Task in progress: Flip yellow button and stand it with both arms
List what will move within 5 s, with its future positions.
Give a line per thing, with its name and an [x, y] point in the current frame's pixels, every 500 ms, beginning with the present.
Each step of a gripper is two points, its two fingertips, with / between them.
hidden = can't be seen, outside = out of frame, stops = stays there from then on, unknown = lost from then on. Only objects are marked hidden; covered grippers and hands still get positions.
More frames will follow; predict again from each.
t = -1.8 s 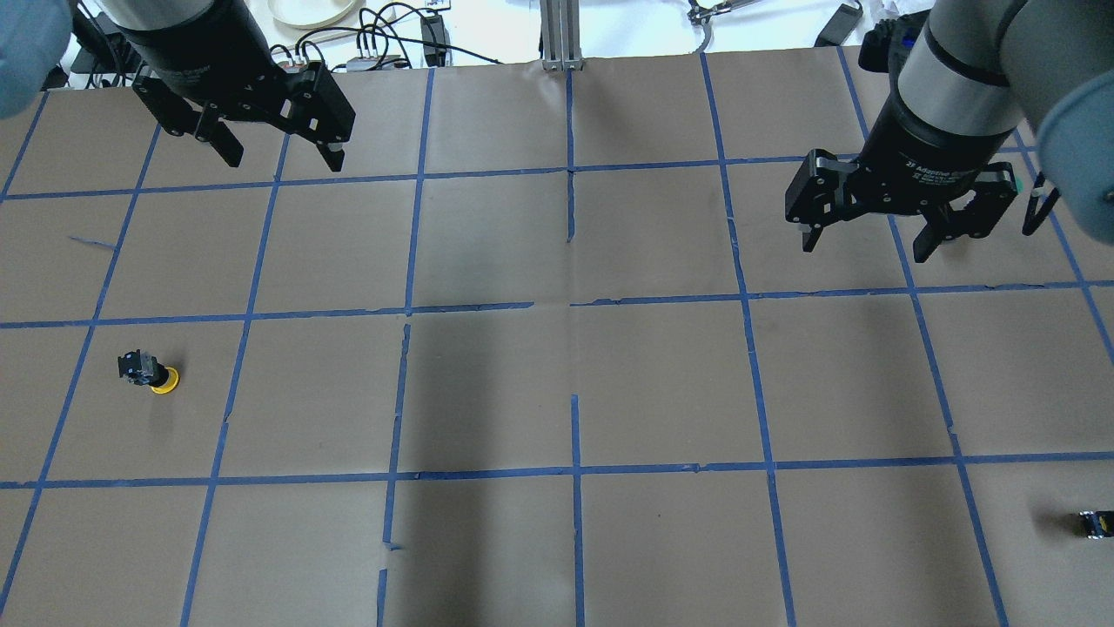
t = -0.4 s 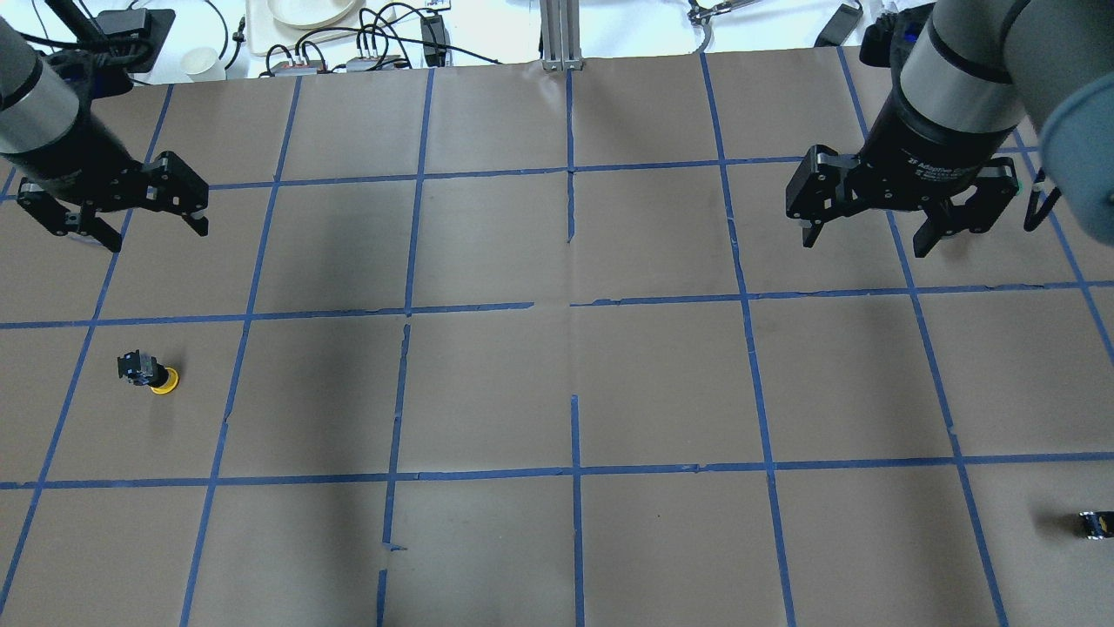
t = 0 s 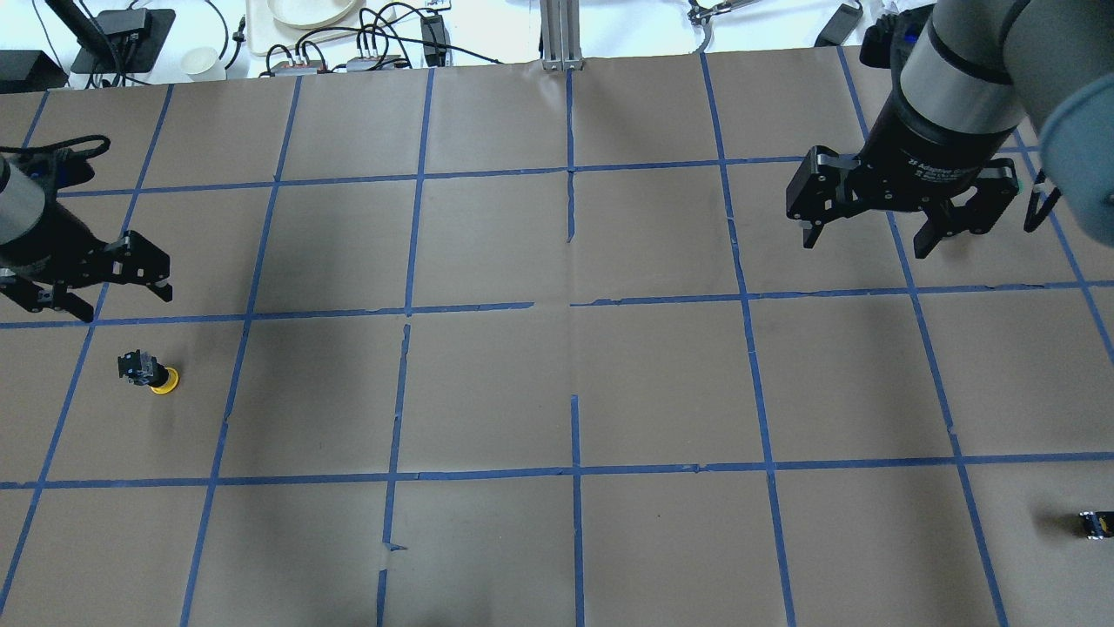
yellow push button: [148, 373] [148, 373] [148, 373] [148, 373] [148, 373] [149, 370] [150, 368] [249, 306] [354, 241] [441, 183] [507, 135]
robot's left gripper: [94, 312]/[168, 292] [84, 351]/[152, 336] [92, 381]/[155, 365] [100, 377]/[158, 361] [105, 373]/[161, 358] [121, 372]/[152, 364] [125, 355]/[147, 350] [204, 284]/[224, 276] [355, 222]/[370, 209] [446, 168]/[454, 147] [499, 136]/[503, 108]
robot's right gripper: [813, 242]/[914, 252] [813, 244]/[914, 253] [811, 246]/[913, 255] [810, 245]/[910, 255] [809, 247]/[910, 257] [810, 247]/[910, 257] [810, 247]/[910, 257] [810, 250]/[911, 259] [810, 248]/[911, 259] [744, 208]/[826, 262] [724, 110]/[770, 199]

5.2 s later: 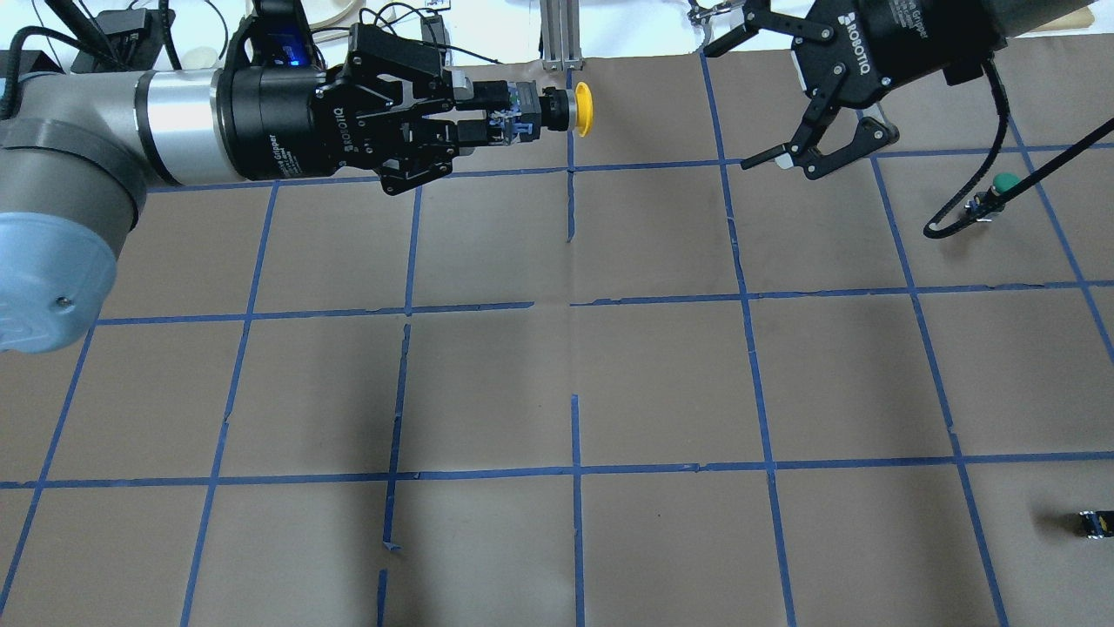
yellow push button: [538, 113] [544, 110] [550, 106] [550, 105] [550, 107] [549, 100] [547, 96] [594, 69] [702, 115] [813, 176] [922, 238]
robot's left gripper: [510, 128]/[511, 96] [523, 130]/[521, 97] [525, 123]/[523, 89] [526, 122]/[523, 88] [527, 125]/[524, 91] [526, 124]/[524, 89] [525, 128]/[520, 78] [510, 151]/[500, 50] [494, 192]/[507, 110] [441, 241]/[482, 182] [344, 240]/[413, 204]
robot's right gripper: [711, 67]/[746, 167] [652, 36]/[685, 145] [604, 56]/[641, 165] [587, 36]/[620, 150] [582, 48]/[609, 143] [577, 70]/[592, 121] [577, 69]/[592, 121] [611, 49]/[623, 101] [728, 58]/[742, 103] [819, 187]/[850, 207] [920, 238]/[956, 238]

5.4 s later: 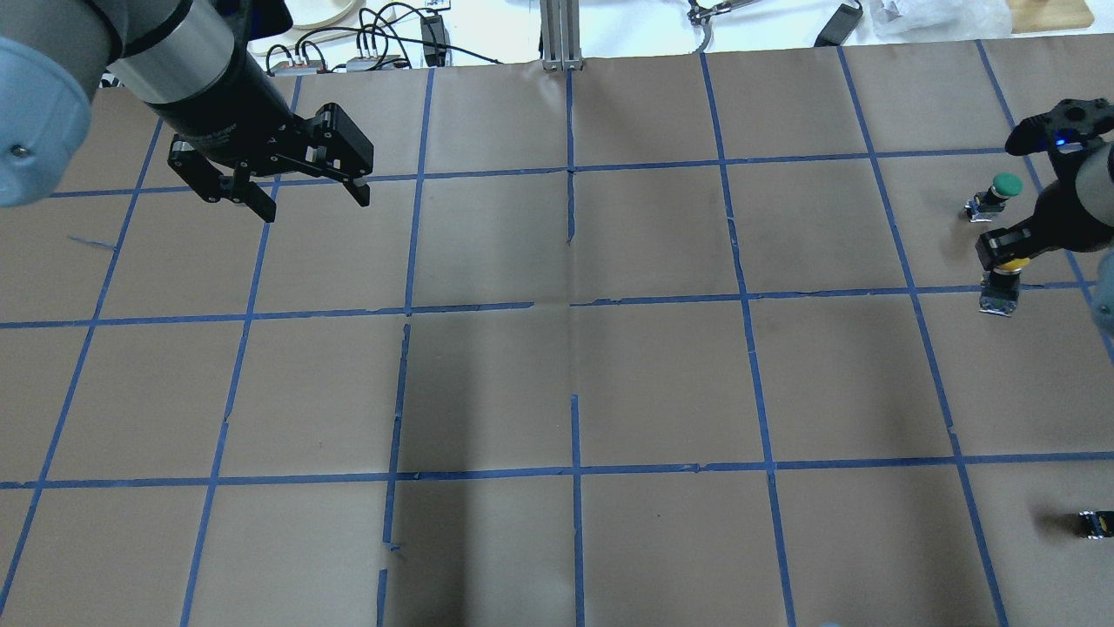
yellow push button: [1003, 284] [1037, 311] [1050, 317] [1046, 320] [1040, 324] [1044, 330] [1041, 334] stops
robot's left gripper: [279, 217]/[364, 200] [236, 220]/[328, 214] [213, 220]/[305, 215] [204, 218]/[295, 212] [202, 218]/[294, 211] [201, 216]/[292, 210] [200, 216]/[292, 209] [200, 213]/[292, 207] [200, 212]/[292, 205] [198, 209]/[290, 203] [194, 202]/[287, 196]
robot's right gripper: [985, 262]/[1020, 254] [1032, 292]/[1063, 282] [1057, 304]/[1084, 292] [1044, 309]/[1068, 297] [1042, 315]/[1065, 301] [1053, 322]/[1077, 310] [1048, 325]/[1072, 313] [1039, 331]/[1070, 316] [1048, 327]/[1104, 303] [1067, 295]/outside [1041, 242]/outside

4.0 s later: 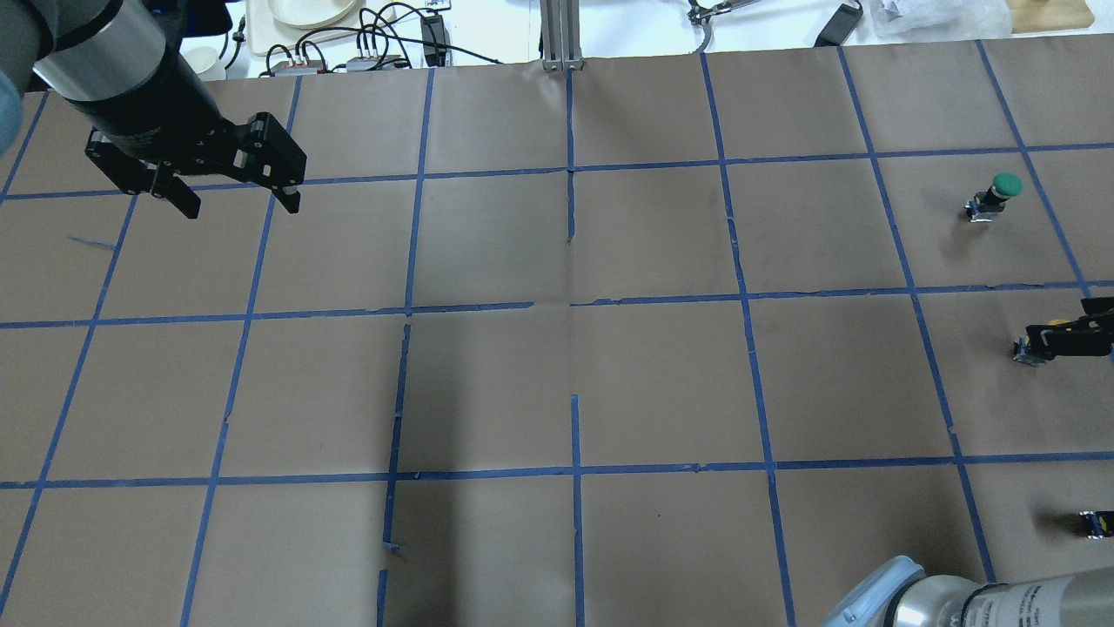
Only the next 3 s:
robot's right gripper: [1048, 328]/[1104, 304] [1068, 296]/outside [1042, 243]/outside [947, 195]/[1037, 210] [810, 203]/[909, 221] [781, 239]/[880, 256] [794, 246]/[892, 265]

